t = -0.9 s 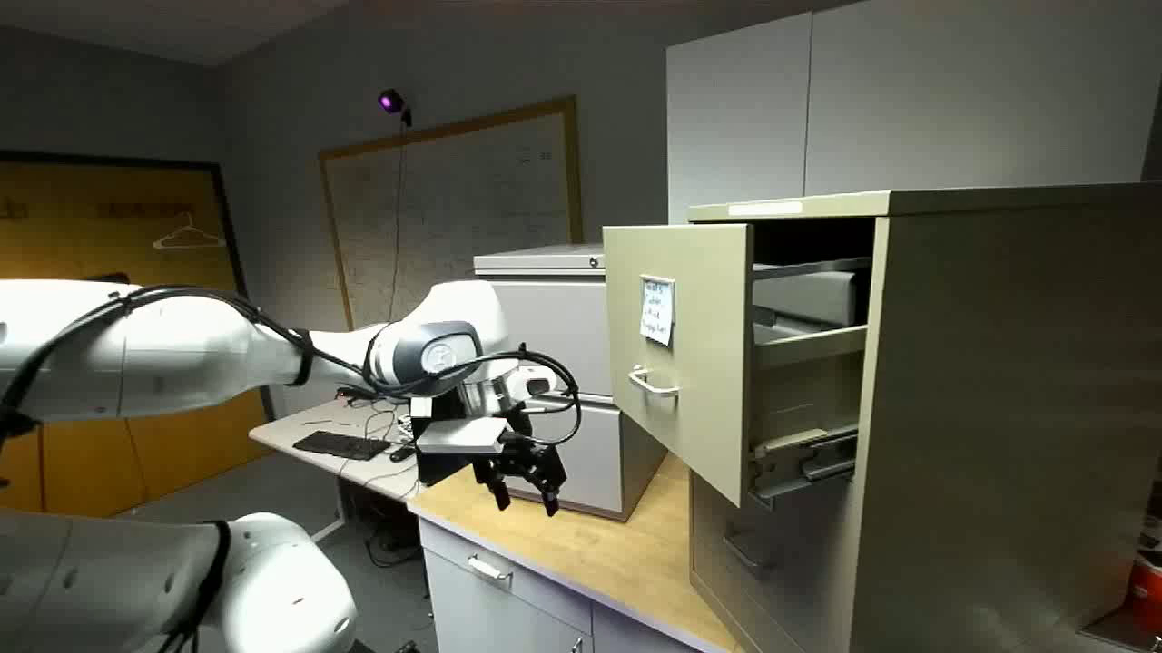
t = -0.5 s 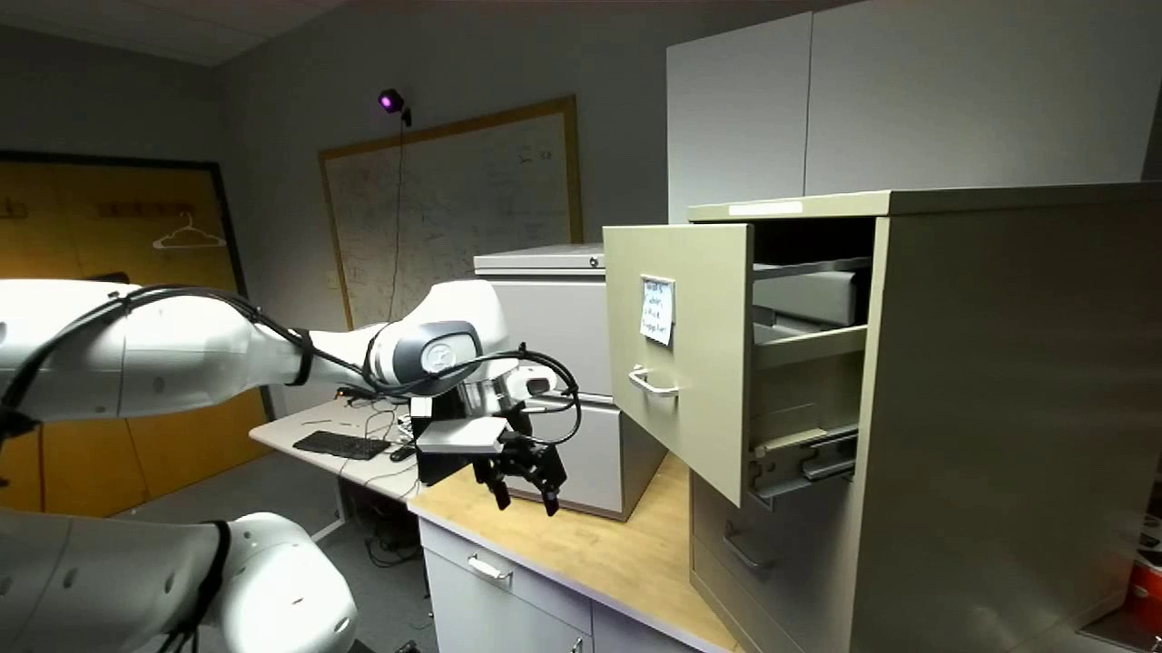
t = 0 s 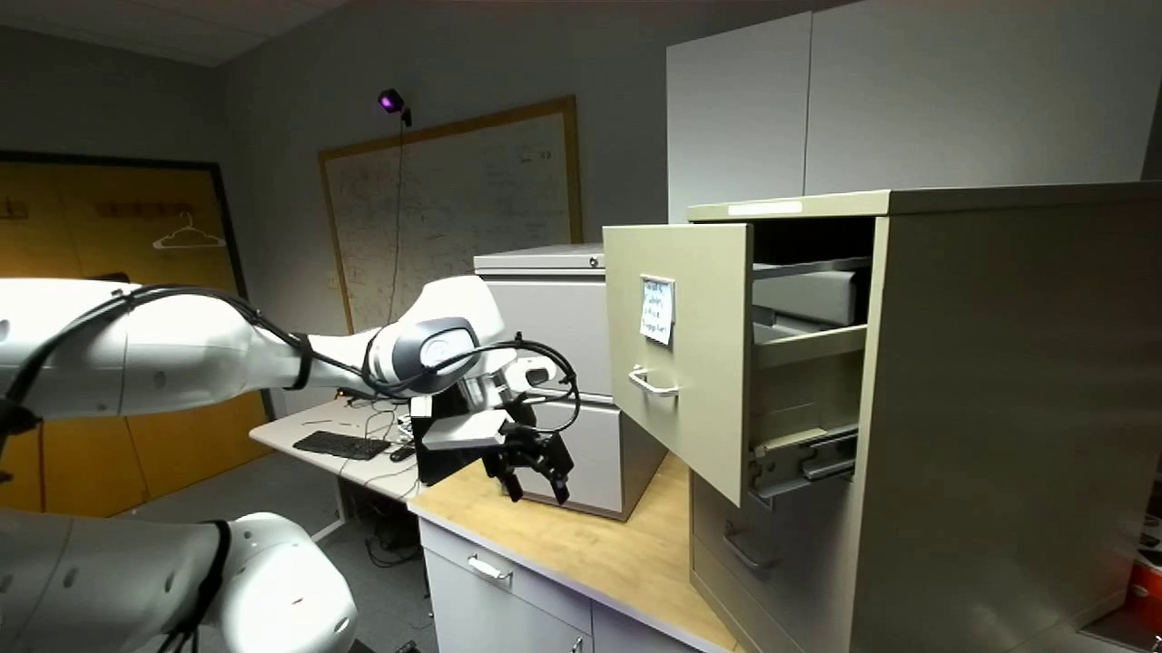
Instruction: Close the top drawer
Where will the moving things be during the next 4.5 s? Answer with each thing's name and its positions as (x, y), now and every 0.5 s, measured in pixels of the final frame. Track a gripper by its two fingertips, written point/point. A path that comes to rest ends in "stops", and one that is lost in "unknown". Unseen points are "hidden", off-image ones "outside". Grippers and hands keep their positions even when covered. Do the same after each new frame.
beige filing cabinet drawer with paper note: (730, 352) (730, 352) (730, 352) (731, 352) (738, 351) (753, 345) (765, 341) (773, 339) (779, 336) (784, 334)
gripper: (563, 502)/(519, 500) (581, 435)/(564, 440) (588, 373)/(588, 373) (610, 334)/(610, 334) (634, 341)/(634, 341) (656, 338)/(656, 338) (677, 335)/(676, 335) (684, 334)/(684, 334) (695, 332)/(694, 332) (711, 331)/(711, 331)

